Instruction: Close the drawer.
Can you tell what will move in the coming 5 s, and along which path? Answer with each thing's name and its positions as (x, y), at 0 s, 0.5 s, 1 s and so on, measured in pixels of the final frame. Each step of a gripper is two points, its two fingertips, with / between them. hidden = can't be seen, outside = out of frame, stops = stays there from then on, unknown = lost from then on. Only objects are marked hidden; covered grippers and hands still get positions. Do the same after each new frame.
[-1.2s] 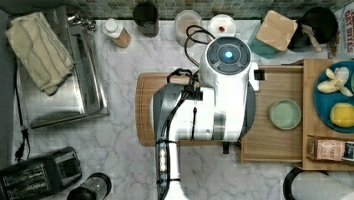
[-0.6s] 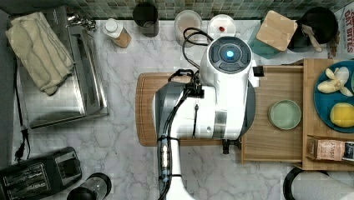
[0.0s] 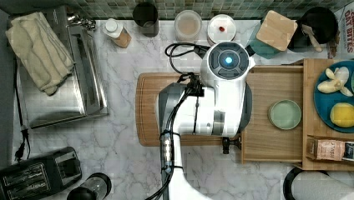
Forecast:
wooden drawer with black handle: (271, 113) (271, 113) (271, 113) (271, 113) (271, 113) (276, 113) (287, 113) (306, 113) (328, 113) stops
small green bowl: (285, 114) (285, 114) (285, 114) (285, 114) (285, 114) (288, 115) (298, 115) hidden hidden hidden hidden
gripper: (214, 88)/(209, 87) (211, 97)/(206, 96) (210, 97)/(206, 97) (211, 101)/(207, 101) (213, 102)/(208, 102) (221, 101)/(217, 101) (236, 103)/(232, 103) (258, 100)/(254, 100) (280, 101)/(276, 101) stops

